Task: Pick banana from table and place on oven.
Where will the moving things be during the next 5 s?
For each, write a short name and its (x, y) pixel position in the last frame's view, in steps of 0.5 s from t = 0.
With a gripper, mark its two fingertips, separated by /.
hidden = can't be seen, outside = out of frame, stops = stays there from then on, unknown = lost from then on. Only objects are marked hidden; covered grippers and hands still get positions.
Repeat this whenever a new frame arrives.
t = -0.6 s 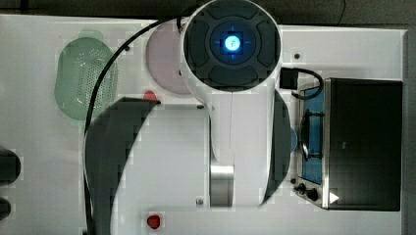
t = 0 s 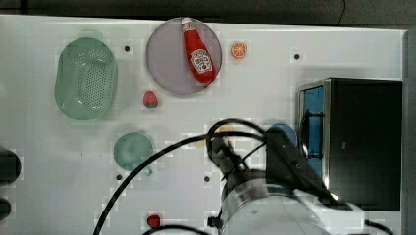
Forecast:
gripper: (258, 193)/(226, 151) (244, 157)/(220, 126) (235, 157)/(217, 132) (227, 147)/(209, 125) (218, 151)/(202, 134) (215, 146)/(208, 139) (216, 151)/(210, 144) (223, 136)/(214, 125) (303, 118)/(292, 101) (377, 140)/(366, 128) (398, 169)/(386, 158)

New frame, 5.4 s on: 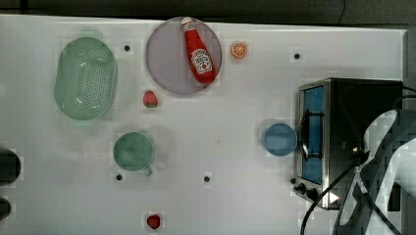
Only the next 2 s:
gripper: (412, 162)/(383, 139) (408, 162)/(373, 137) (337, 149)/(299, 115) (208, 135)/(175, 101) (226, 135)/(199, 98)

